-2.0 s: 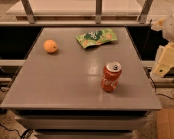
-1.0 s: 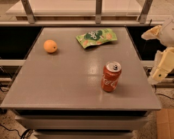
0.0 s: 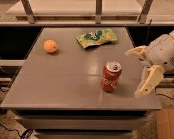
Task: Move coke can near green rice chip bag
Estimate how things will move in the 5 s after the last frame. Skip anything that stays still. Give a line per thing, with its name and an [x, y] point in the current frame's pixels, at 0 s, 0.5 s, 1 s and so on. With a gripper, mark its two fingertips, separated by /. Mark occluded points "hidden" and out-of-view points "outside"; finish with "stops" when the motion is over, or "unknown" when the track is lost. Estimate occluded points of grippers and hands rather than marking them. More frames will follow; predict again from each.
red coke can: [111, 77] [111, 77] [111, 77] [111, 77] [111, 76] [109, 74] [109, 73] [109, 71] [108, 69] [103, 63] [99, 58]
white robot gripper with yellow fingers: [126, 54]/[137, 96] [117, 57]/[127, 97] [111, 59]/[119, 97] [106, 63]/[114, 97] [104, 66]/[108, 94] [103, 67]/[104, 87] [104, 68]/[104, 82] [104, 66]/[104, 79] [103, 64]/[103, 78] [98, 58]/[97, 72] [95, 52]/[94, 67]

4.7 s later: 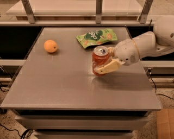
red coke can: [101, 61] [98, 56] [94, 51] [93, 47] [94, 46] [95, 44] [96, 42] [97, 42] [98, 41] [98, 40] [99, 40]
white robot gripper with yellow fingers: [97, 55]/[95, 70] [94, 51]/[93, 65] [91, 47]/[90, 59] [90, 43]/[88, 55] [90, 42]/[89, 53] [91, 40]/[90, 51] [92, 38]/[91, 49] [93, 38]/[91, 48] [94, 37]/[92, 47] [94, 36]/[93, 46] [95, 36]/[94, 45]

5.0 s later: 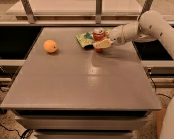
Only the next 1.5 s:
white robot gripper with yellow fingers: [95, 36]/[94, 45] [96, 35]/[94, 47] [100, 30]/[97, 52] [102, 30]/[99, 51]

